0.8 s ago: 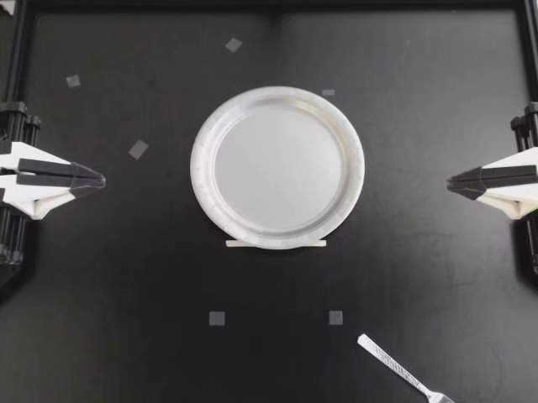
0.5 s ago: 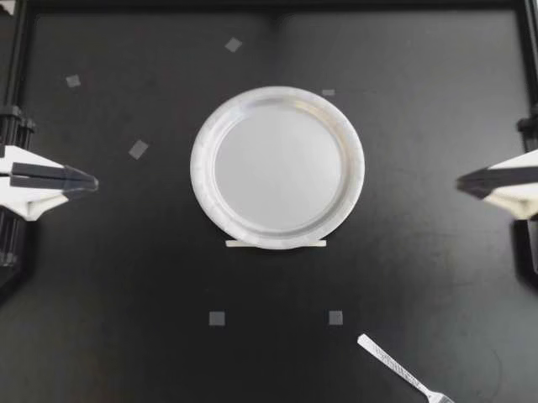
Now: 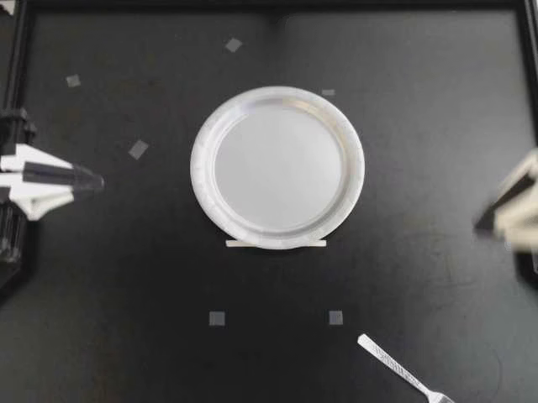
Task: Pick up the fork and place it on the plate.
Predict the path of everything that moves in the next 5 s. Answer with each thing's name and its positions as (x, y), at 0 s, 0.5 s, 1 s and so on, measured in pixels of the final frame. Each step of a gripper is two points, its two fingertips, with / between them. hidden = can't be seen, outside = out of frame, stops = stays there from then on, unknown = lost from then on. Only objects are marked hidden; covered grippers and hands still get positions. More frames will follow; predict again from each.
silver fork: (416, 383) (416, 383) (416, 383) (416, 383) (416, 383) (416, 383) (398, 367) (337, 286) (265, 188) (206, 133) (178, 129)
robot's left gripper: (89, 182)/(89, 182) (89, 174)/(89, 174) (89, 176)/(89, 176) (89, 179)/(89, 179) (88, 180)/(88, 180) (89, 182)/(89, 182) (86, 182)/(86, 182) (72, 154)/(69, 162) (92, 133)/(54, 124) (122, 177)/(92, 164) (125, 208)/(101, 193)
robot's right gripper: (480, 229)/(480, 211) (451, 348)/(467, 311) (424, 387)/(445, 350) (411, 393)/(435, 359) (407, 396)/(429, 364) (411, 389)/(425, 369) (410, 378)/(412, 374) (383, 197)/(385, 193) (298, 119)/(298, 118) (214, 133)/(213, 132) (178, 128)/(177, 126)

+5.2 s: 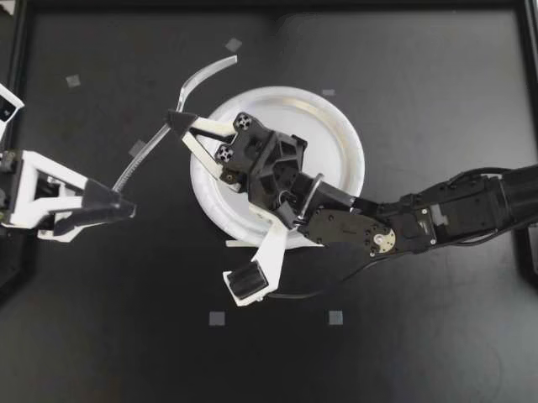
silver fork: (171, 124) (167, 130) (164, 131) (149, 128) (123, 113) (163, 196) (165, 212) (167, 213) (168, 212) (171, 211) (176, 209)
robot's left gripper: (122, 208)/(105, 198) (118, 209)/(108, 204) (114, 209)/(110, 208) (109, 210)/(106, 209) (73, 193)/(71, 198) (96, 225)/(98, 232) (107, 233)/(110, 240) (109, 232)/(111, 239) (110, 239)/(113, 245) (108, 227)/(122, 259) (120, 212)/(130, 249)
robot's right gripper: (178, 122)/(177, 121) (176, 130)/(174, 128) (170, 131)/(169, 129) (158, 156)/(146, 125) (164, 244)/(174, 202) (288, 159)/(341, 96) (303, 148)/(354, 88) (299, 151)/(347, 94) (297, 152)/(344, 96) (296, 153)/(343, 96) (293, 159)/(337, 100)

